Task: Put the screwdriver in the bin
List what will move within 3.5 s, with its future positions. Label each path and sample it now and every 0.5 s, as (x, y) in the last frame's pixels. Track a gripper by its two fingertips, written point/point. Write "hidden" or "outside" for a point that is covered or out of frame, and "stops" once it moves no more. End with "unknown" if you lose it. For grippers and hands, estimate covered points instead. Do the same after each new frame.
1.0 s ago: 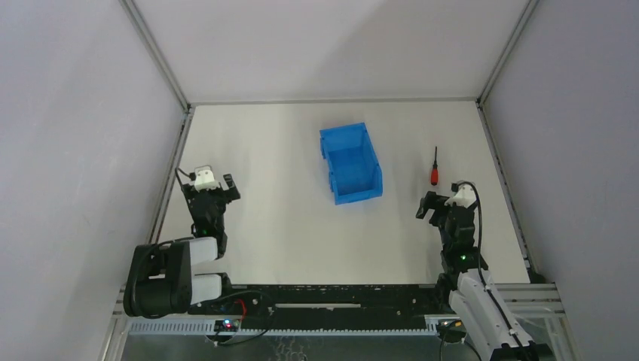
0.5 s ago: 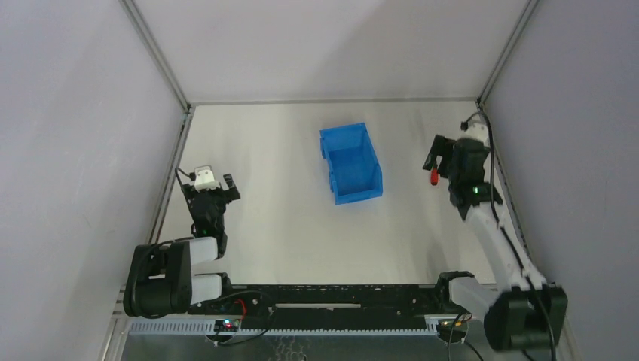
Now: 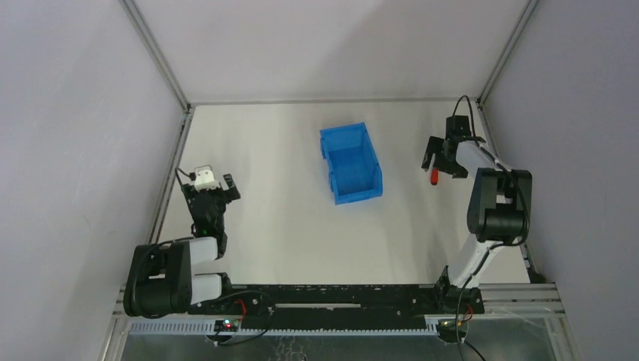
red-handled screwdriver: (435, 168) (435, 167) (439, 152) (392, 125) (342, 141) (347, 169) (348, 171) (348, 174)
right gripper: (424, 168)/(455, 177) (431, 170)/(440, 173) (435, 158)/(443, 160) (390, 139)/(398, 138) (343, 153)/(352, 150) (347, 174)/(356, 171) (353, 154)/(375, 151) (374, 134)/(407, 135)

